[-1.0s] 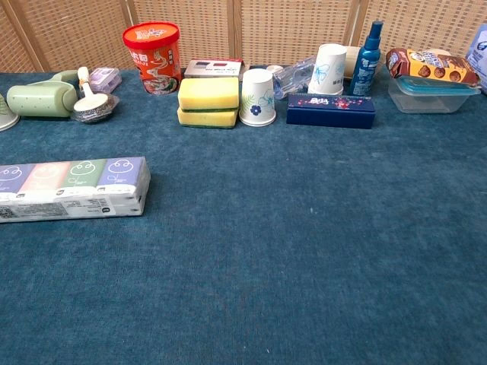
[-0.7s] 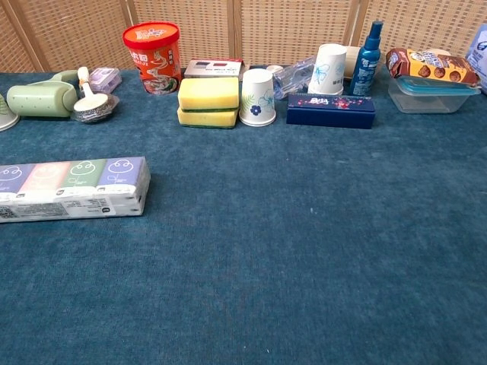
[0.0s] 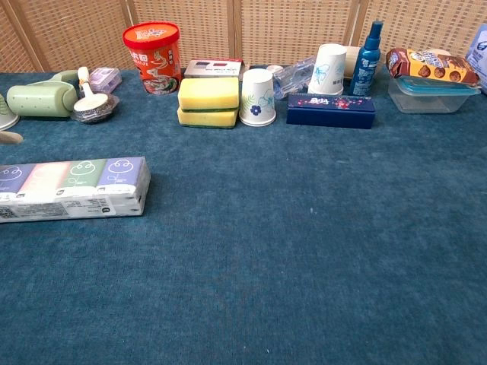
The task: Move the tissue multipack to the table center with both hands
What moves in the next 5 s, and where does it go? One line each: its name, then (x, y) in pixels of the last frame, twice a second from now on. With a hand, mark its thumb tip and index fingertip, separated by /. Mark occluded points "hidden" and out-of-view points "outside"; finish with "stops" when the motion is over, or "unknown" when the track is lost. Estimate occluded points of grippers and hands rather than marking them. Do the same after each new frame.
pastel tissue multipack: (50, 192) (55, 188) (109, 148) (201, 148) (282, 143) (328, 139) (353, 144) (368, 151) (368, 151) (383, 147) (391, 137)
left robot hand: (0, 221)/(21, 138) (0, 209)/(14, 167) (40, 172)/(62, 120) (134, 166)/(155, 116) (206, 164)/(223, 112) (248, 162)/(262, 109) (270, 167)/(282, 113) (285, 171)/(295, 118) (285, 174)/(297, 120) (241, 159)/(273, 68) (78, 129)/(109, 28)
right robot hand: outside outside outside outside (470, 185)/(425, 81) (450, 191)/(406, 89) (432, 195)/(390, 97) (419, 195)/(377, 96) (409, 184)/(382, 112) (422, 178)/(401, 112) (433, 170)/(412, 103)

